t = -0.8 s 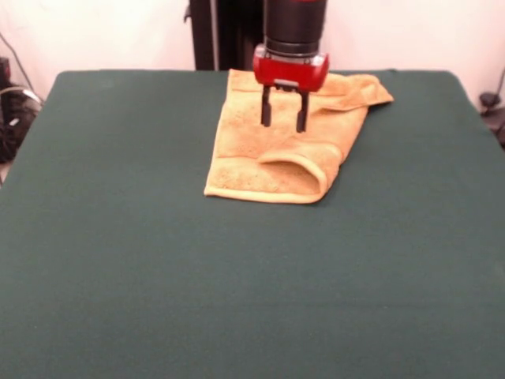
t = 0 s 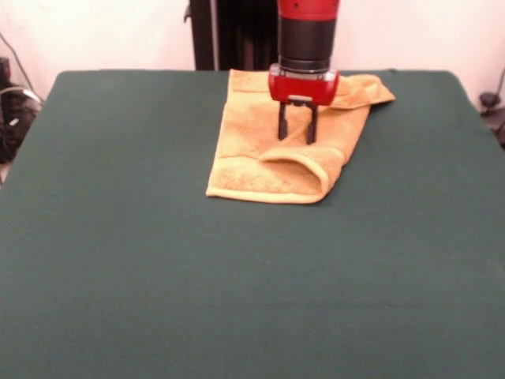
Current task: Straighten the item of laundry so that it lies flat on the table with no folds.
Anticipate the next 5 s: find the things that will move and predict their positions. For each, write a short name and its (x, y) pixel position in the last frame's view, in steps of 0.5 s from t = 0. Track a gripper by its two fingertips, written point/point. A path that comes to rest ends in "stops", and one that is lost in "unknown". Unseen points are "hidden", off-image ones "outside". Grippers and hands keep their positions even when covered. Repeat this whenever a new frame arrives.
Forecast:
gripper: (305, 146)/(287, 144) (297, 145)/(297, 145) (307, 146)/(282, 143) (299, 139)/(274, 134) (291, 137)/(264, 133) (316, 144)/(288, 142) (336, 148)/(307, 149) (303, 145)/(273, 146) (279, 153)/(252, 157) (335, 166)/(311, 173) (353, 171)/(330, 180)

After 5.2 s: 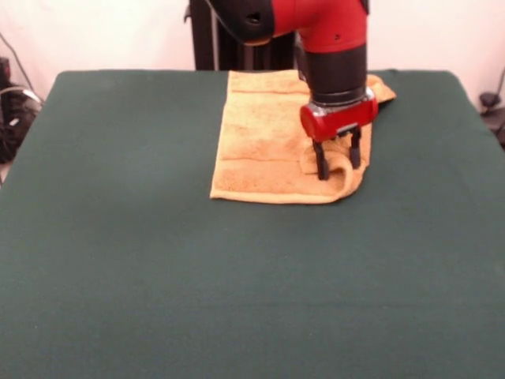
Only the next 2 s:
orange towel: (297, 136) (311, 136) (325, 138) (333, 140) (333, 140)
gripper: (354, 172)/(331, 181) (369, 172)/(345, 180) (444, 162)/(417, 167) (469, 147)/(441, 150) (447, 146)/(418, 147)

